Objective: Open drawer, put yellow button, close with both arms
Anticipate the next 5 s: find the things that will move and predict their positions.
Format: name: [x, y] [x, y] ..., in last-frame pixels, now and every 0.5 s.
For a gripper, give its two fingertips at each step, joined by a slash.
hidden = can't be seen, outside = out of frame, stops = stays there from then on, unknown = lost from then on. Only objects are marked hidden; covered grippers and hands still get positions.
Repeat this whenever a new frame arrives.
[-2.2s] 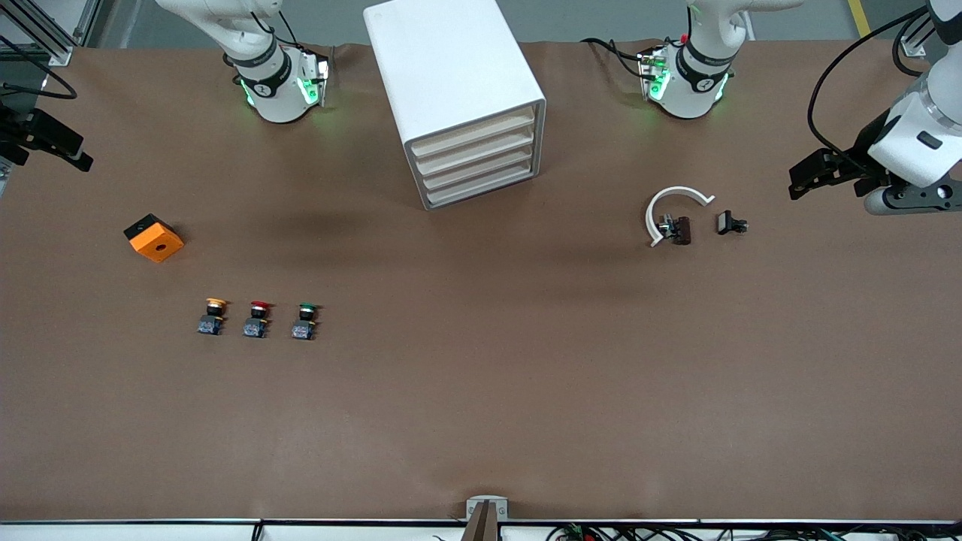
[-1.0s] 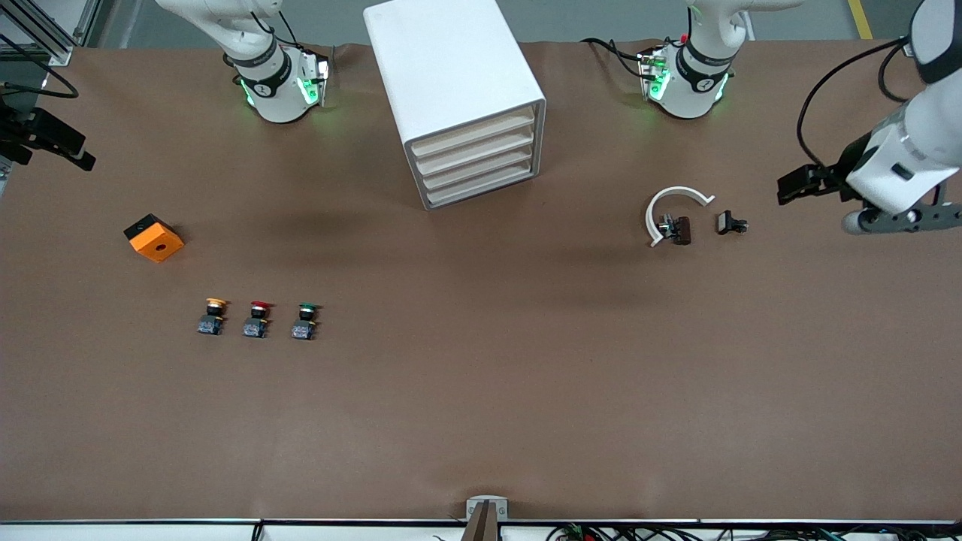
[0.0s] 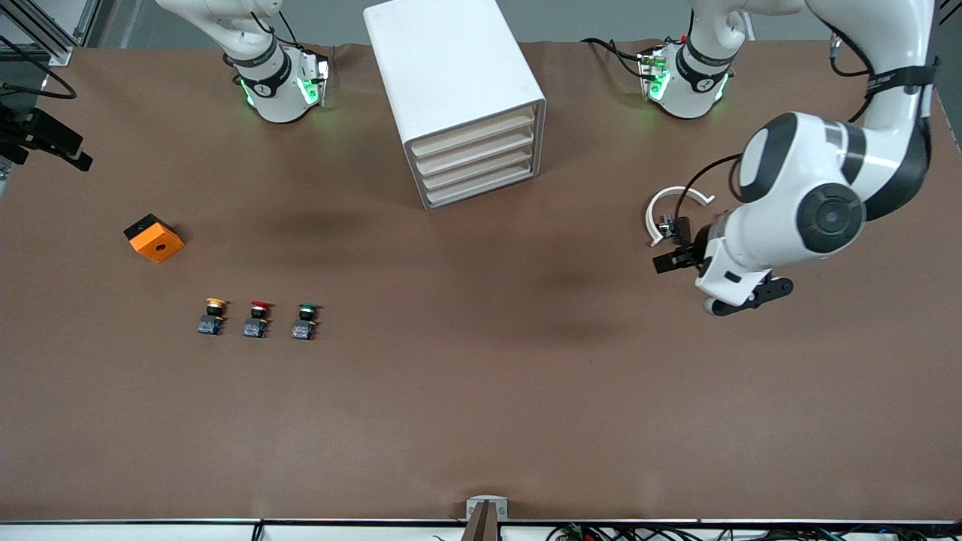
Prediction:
robot's left gripper: [661, 262]/[706, 246] [610, 277]/[640, 239] [572, 261]/[588, 216] [551, 235]/[561, 193] [525, 203]/[531, 165] [508, 174]/[514, 139] [497, 155]/[501, 132] [491, 138]/[495, 116] [485, 125]/[487, 111] [485, 120]/[486, 114] [489, 128]/[490, 122]
robot's right gripper: [27, 159]/[88, 165] [27, 159]/[87, 166] [25, 159]/[85, 165] [23, 159]/[83, 165] [21, 159]/[82, 166] [21, 160]/[82, 166] [23, 165]/[83, 171] [60, 211]/[116, 217] [75, 251]/[128, 257] [132, 300]/[176, 305] [156, 322]/[196, 328]

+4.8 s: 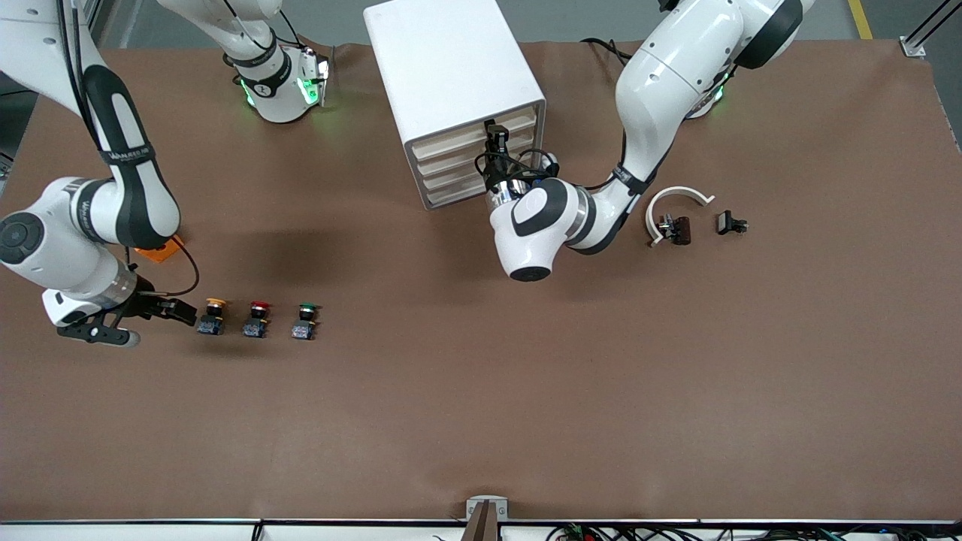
yellow push button: [212, 316] [212, 316] [212, 316] [212, 316] [210, 315] [227, 297] [259, 267] [329, 220] [412, 172] [464, 155] [484, 157]
white cabinet drawer: [458, 84] [470, 111] [479, 131] [487, 151] stops
robot's left gripper: [486, 123]/[487, 117] [494, 139]/[495, 133] [505, 161]/[506, 155] [516, 181]/[517, 175] [520, 188]/[520, 182] [523, 201]/[525, 179] [520, 211]/[525, 178] [520, 214]/[535, 176] [530, 230]/[552, 192] [540, 236]/[573, 206] [540, 269]/[578, 246]
robot's right gripper: [149, 315]/[190, 321] [165, 324]/[203, 330] [176, 324]/[213, 330] [181, 322]/[218, 328] [193, 324]/[214, 327] [201, 318]/[217, 321] [232, 286]/[250, 293] [307, 227]/[325, 239] [397, 176]/[414, 189] [444, 159]/[460, 171] [470, 161]/[485, 173]

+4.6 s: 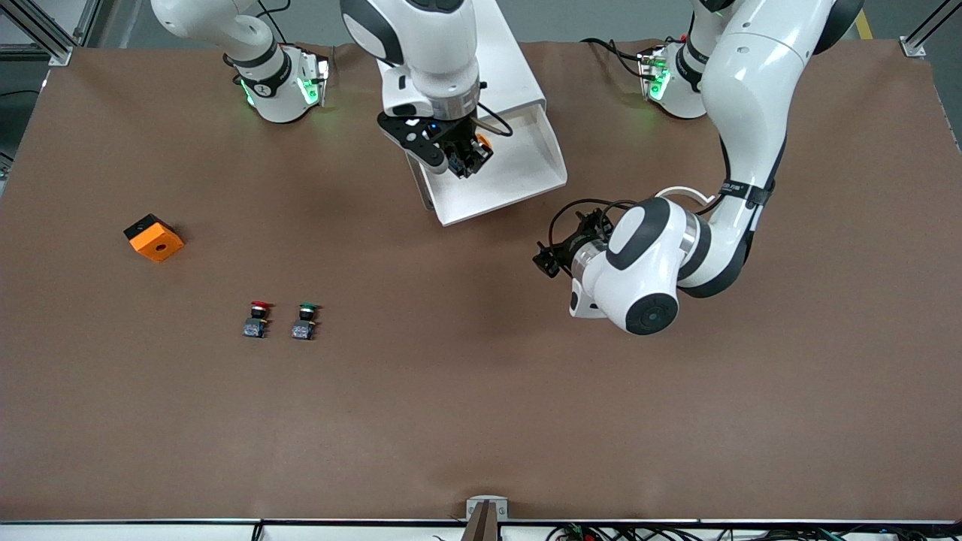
yellow push button: [476, 152] [487, 158] [498, 165] [499, 166] [497, 166] hidden hidden hidden [499, 159] hidden hidden
white cabinet drawer: [489, 155] [489, 155] [489, 155] [489, 155] [489, 155] [489, 155] [489, 155] [489, 155] [484, 144] [474, 122] [464, 96]
robot's left gripper: [541, 242]/[576, 214] [538, 272]/[577, 251] [552, 295]/[594, 276] [536, 284]/[581, 268] [508, 267]/[552, 250] [482, 244]/[525, 227] [471, 233]/[514, 218] [470, 236]/[515, 225] [460, 226]/[504, 218] [449, 196]/[491, 186] [440, 181]/[480, 166]
robot's right gripper: [452, 159]/[469, 172] [475, 164]/[491, 175] [480, 166]/[497, 179] [458, 159]/[497, 182] [374, 177]/[425, 192] [236, 225]/[295, 229] [98, 254]/[158, 253] [41, 253]/[101, 253] [20, 253]/[83, 254] outside/[57, 195] [19, 173]/[80, 177]

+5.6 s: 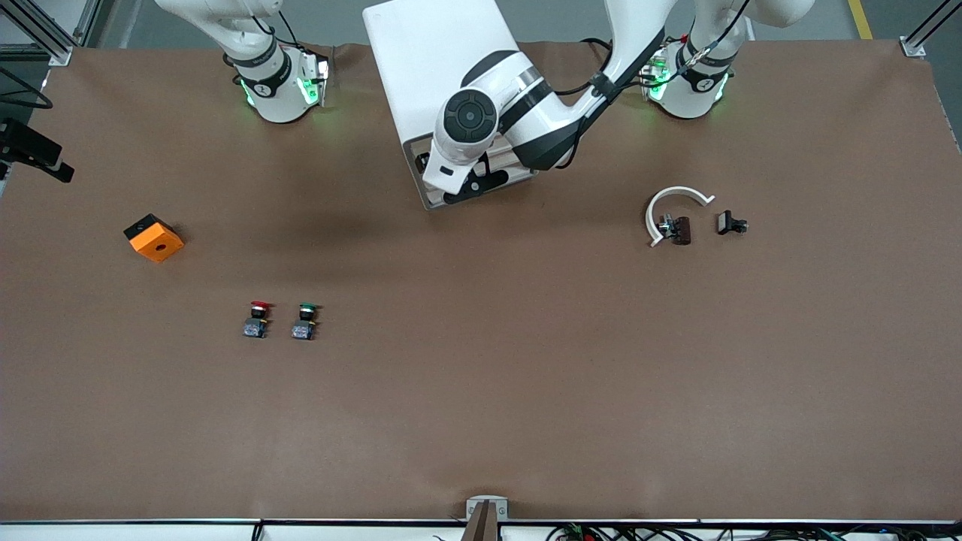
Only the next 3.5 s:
robot's left gripper: [431, 162]/[469, 146] [429, 162]/[468, 145] [456, 220]/[494, 195] [551, 255]/[593, 233] [659, 224]/[710, 211] [758, 183]/[812, 180] [792, 178]/[850, 174] [799, 175]/[857, 172]

